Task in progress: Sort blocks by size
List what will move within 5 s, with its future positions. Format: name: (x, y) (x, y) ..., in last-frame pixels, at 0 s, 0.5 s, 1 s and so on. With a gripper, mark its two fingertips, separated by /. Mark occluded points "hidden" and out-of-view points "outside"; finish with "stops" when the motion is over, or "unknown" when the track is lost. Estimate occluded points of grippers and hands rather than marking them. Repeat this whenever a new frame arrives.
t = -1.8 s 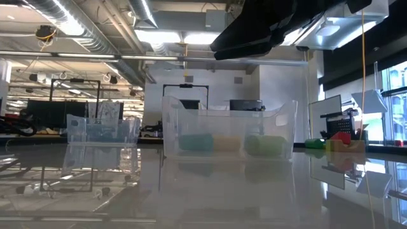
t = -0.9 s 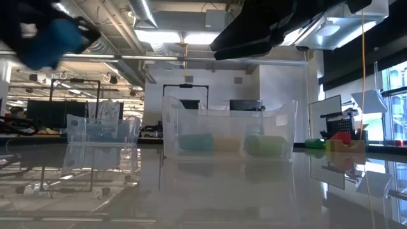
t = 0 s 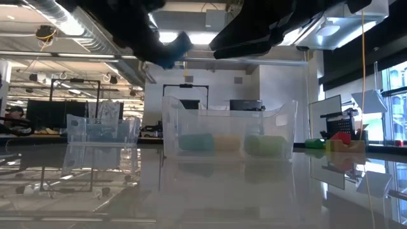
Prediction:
blue cylinder block: (174, 50) (194, 81) (194, 132) (190, 144) stops
robot's left gripper: (174, 67)/(171, 61) (191, 95)/(189, 93) (191, 99)/(188, 97) (185, 79)/(177, 72) (123, 58)/(91, 45) (46, 57)/outside outside outside outside outside outside

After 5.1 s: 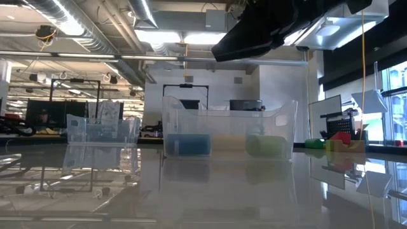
blue cylinder block: hidden hidden (70, 46) (159, 53) (192, 85) (233, 133) (238, 143) stops
robot's left gripper: outside outside (96, 68)/(80, 64) (175, 46)/(173, 41) (203, 87)/(203, 86) (202, 103)/(203, 103) (191, 81)/(190, 78) (165, 85)/(161, 80) stops
robot's right gripper: (213, 54)/(217, 60) (213, 54)/(217, 60) (213, 54)/(217, 60) (213, 47)/(217, 55) (235, 25)/(237, 36) (263, 42)/(263, 51) (267, 54)/(273, 59) (286, 91)/(299, 90) (307, 118)/(324, 116) (323, 139)/(343, 137) (322, 146)/(341, 145)

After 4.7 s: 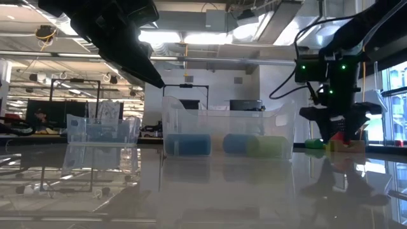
tan arch block: (349, 146) (347, 146) (345, 146) (331, 141) (308, 132) (268, 109) (250, 102) (237, 104) hidden hidden hidden
robot's left gripper: (164, 86)/(159, 82) (164, 86)/(159, 82) (164, 86)/(159, 82) (164, 86)/(159, 82) (163, 87)/(159, 82) (163, 87)/(159, 82) (163, 87)/(159, 83) (162, 89)/(157, 85) (160, 92)/(156, 88) stops
robot's right gripper: (326, 144)/(346, 142) (324, 148)/(343, 147) (331, 148)/(336, 148) (329, 147)/(332, 147) (295, 127)/(299, 128) (259, 102)/(262, 104) (241, 93)/(243, 95) (229, 95)/(231, 97) (226, 98)/(232, 103) (231, 94)/(239, 99) (274, 92)/(283, 94)

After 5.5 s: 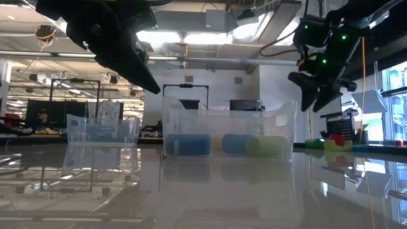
yellow-green arch block: (338, 146) (338, 146) (337, 146) (335, 146) (333, 146) (330, 144) (315, 135) hidden (254, 97) (241, 105) (234, 109)
red arch block: (336, 141) (336, 141) (336, 141) (336, 141) (335, 141) (330, 143) (319, 144) stops
robot's right gripper: (303, 112)/(314, 112) (314, 133)/(326, 130) (323, 144)/(335, 140) (320, 150)/(331, 145) (326, 149)/(328, 147) (321, 146)/(324, 145) (304, 133)/(307, 133) (269, 114)/(272, 115) (247, 88)/(249, 90) (230, 95)/(232, 97) (229, 105)/(231, 107)

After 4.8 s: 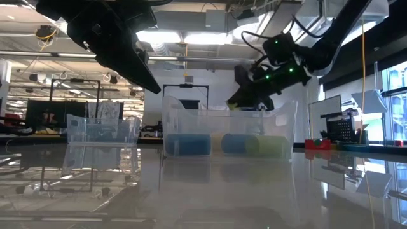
robot's left gripper: (160, 92)/(156, 88) (160, 92)/(156, 88) (157, 91)/(151, 87) (138, 64)/(129, 55) (97, 73)/(75, 64) outside outside outside outside outside outside
robot's right gripper: (229, 103)/(231, 105) (227, 103)/(231, 106) (223, 100)/(232, 107) (223, 80)/(229, 89) (221, 58)/(224, 69) (225, 48)/(228, 61) (228, 56)/(230, 67) (228, 57)/(231, 68) stops

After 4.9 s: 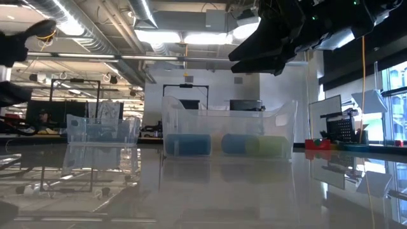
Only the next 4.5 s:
blue rectangular block: hidden hidden hidden (94, 83) (163, 75) (186, 75) (192, 94) (196, 110) hidden hidden
robot's left gripper: outside outside outside (118, 92)/(115, 91) (170, 76)/(170, 76) (184, 73)/(185, 73) (194, 92)/(196, 93) (190, 107)/(192, 108) (190, 105)/(194, 106) (180, 74)/(181, 74)

